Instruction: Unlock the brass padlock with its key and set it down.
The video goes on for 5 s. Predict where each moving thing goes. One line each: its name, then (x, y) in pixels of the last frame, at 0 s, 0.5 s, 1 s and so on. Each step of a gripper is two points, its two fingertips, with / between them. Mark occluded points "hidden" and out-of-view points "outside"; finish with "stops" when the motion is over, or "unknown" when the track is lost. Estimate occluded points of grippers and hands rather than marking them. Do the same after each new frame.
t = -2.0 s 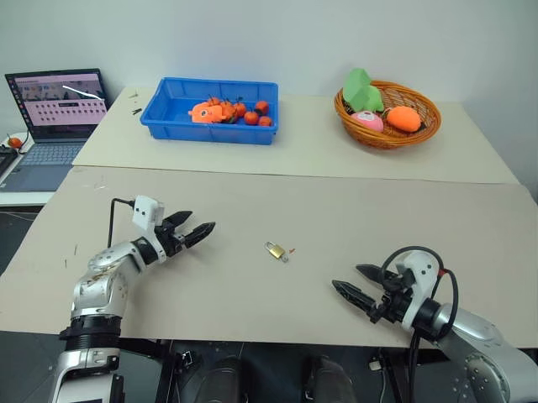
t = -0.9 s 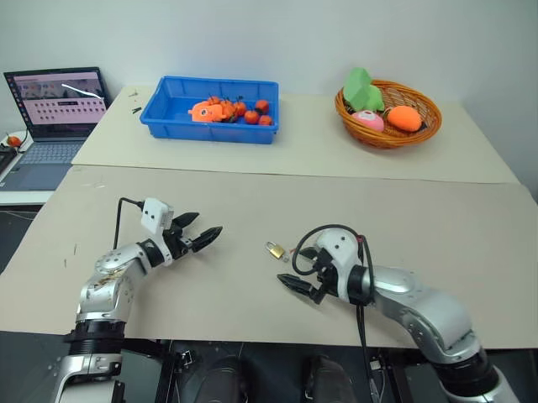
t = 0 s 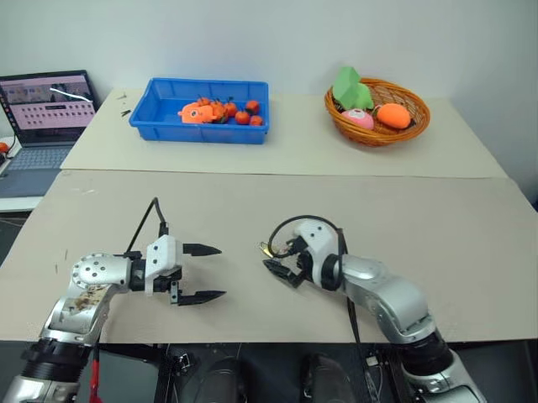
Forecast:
brass padlock: (269, 249) (270, 249) (275, 245) (264, 251) (224, 268) (211, 266) (215, 265) (215, 264) (217, 257) (223, 243) (231, 230)
small silver key: (279, 258) (280, 258) hidden hidden hidden (225, 266) (229, 265) (231, 264) (231, 257) (236, 244) (244, 231)
left gripper: (222, 252)/(226, 292) (220, 247)/(224, 286) (220, 243)/(226, 282) (221, 238)/(228, 277) (209, 234)/(217, 272) (208, 237)/(216, 275) (214, 236)/(220, 273) (224, 247)/(229, 277) (225, 250)/(227, 262) (230, 238)/(232, 249) (239, 224)/(240, 236)
right gripper: (284, 243)/(263, 261) (282, 242)/(261, 261) (279, 241)/(270, 250) (268, 245)/(260, 256) (228, 260)/(224, 273) (222, 255)/(219, 273) (257, 244)/(253, 268) (291, 208)/(278, 227) (302, 198)/(286, 217) (305, 214)/(290, 233) (292, 212)/(283, 232)

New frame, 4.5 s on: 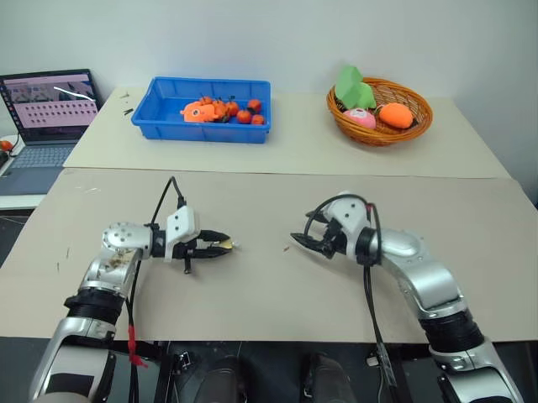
brass padlock: (223, 243) (231, 230) (239, 216) (246, 206) (249, 210) (255, 212) stops
small silver key: (236, 244) (244, 231) (252, 217) (260, 207) (263, 211) (268, 213) stops
left gripper: (230, 238)/(232, 249) (239, 224)/(240, 236) (247, 211)/(249, 224) (256, 200)/(256, 213) (258, 204)/(260, 217) (263, 207)/(265, 220) stops
right gripper: (305, 214)/(290, 233) (292, 212)/(283, 232) (279, 211)/(276, 230) (271, 207)/(273, 225) (272, 202)/(276, 217) (269, 205)/(272, 219) (268, 207)/(271, 216) (269, 209)/(270, 215) (268, 209)/(270, 215) (266, 210)/(269, 219) (266, 213)/(268, 219)

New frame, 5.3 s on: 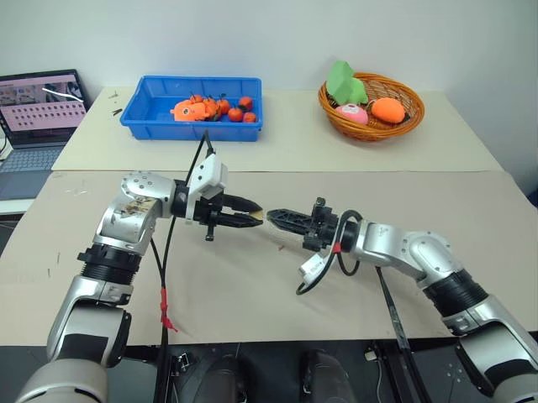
brass padlock: (254, 215) (252, 213) (250, 212) (249, 211) (248, 211) (249, 209) (249, 208) (249, 208) stops
left gripper: (262, 209)/(263, 222) (260, 208)/(262, 221) (259, 206)/(260, 220) (257, 205)/(259, 218) (257, 205)/(259, 218) (259, 203)/(259, 216) (260, 201)/(260, 215) (259, 201)/(259, 215) (259, 201)/(259, 215) (259, 201)/(257, 214) (259, 193)/(261, 222)
right gripper: (266, 213)/(267, 217) (264, 212)/(265, 216) (262, 211)/(263, 215) (261, 211)/(260, 214) (260, 210)/(259, 217) (256, 201)/(257, 218) (252, 198)/(256, 217) (249, 201)/(255, 217) (247, 205)/(254, 217) (251, 206)/(255, 215) (250, 205)/(252, 213)

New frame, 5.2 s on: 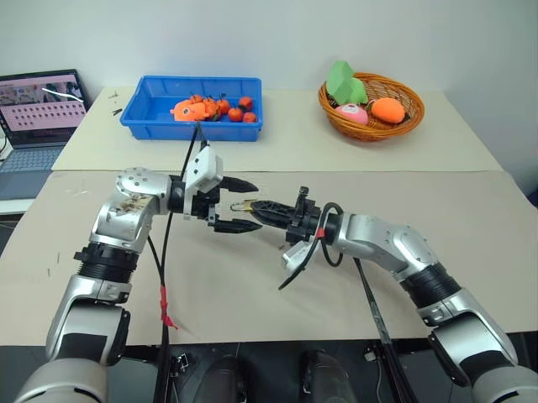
brass padlock: (245, 206) (251, 204) (253, 202) (255, 202) (256, 206) (256, 206) (254, 207) (250, 208) (250, 211) (247, 212) (251, 207)
left gripper: (259, 190)/(262, 226) (251, 181)/(260, 211) (230, 190)/(234, 201) (237, 213)/(240, 216) (246, 214)/(248, 216) (242, 207)/(244, 210) (240, 207)/(242, 209) (238, 204)/(239, 207) stops
right gripper: (250, 204)/(250, 212) (256, 203)/(259, 212) (258, 201)/(259, 209) (260, 200)/(260, 208) (261, 204)/(261, 212) (261, 204)/(261, 212) (259, 205)/(260, 214) (255, 206)/(255, 214) (255, 209)/(256, 217) (253, 210)/(254, 217) (256, 204)/(256, 211)

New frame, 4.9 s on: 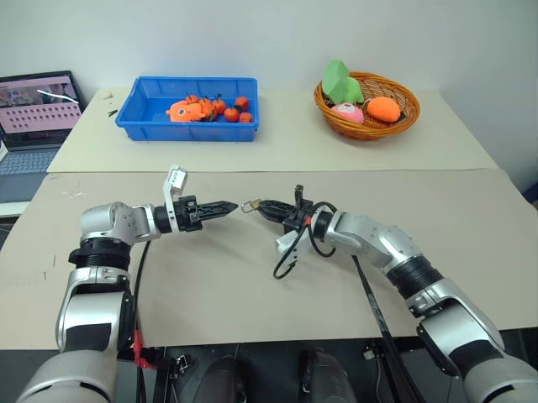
brass padlock: (253, 206) (243, 210) (249, 212) (243, 211) (264, 202) (274, 190) (250, 203) (244, 211) (235, 207) (231, 202) (230, 204)
left gripper: (238, 205)/(237, 207) (236, 204)/(235, 207) (236, 205)/(235, 207) (235, 205)/(234, 207) (233, 205)/(232, 207) (225, 197)/(225, 198) (230, 197)/(229, 198) stops
right gripper: (258, 203)/(258, 210) (248, 207)/(249, 214) (254, 210)/(255, 217) (248, 208)/(249, 215) (269, 200)/(270, 206) (280, 187)/(279, 194) (255, 201)/(256, 208) (250, 208)/(250, 214) (241, 204)/(241, 211) (237, 199)/(237, 206) (237, 195)/(238, 201)

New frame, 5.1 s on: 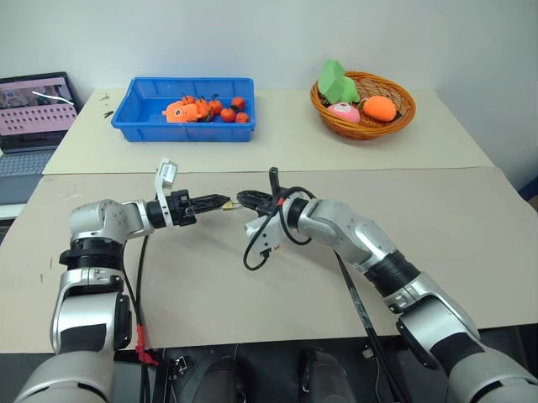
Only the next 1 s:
left gripper: (230, 197)/(230, 200) (175, 196)/(178, 196) (148, 201)/(172, 196)
right gripper: (237, 194)/(239, 201) (342, 212)/(338, 224) (382, 218)/(372, 227)

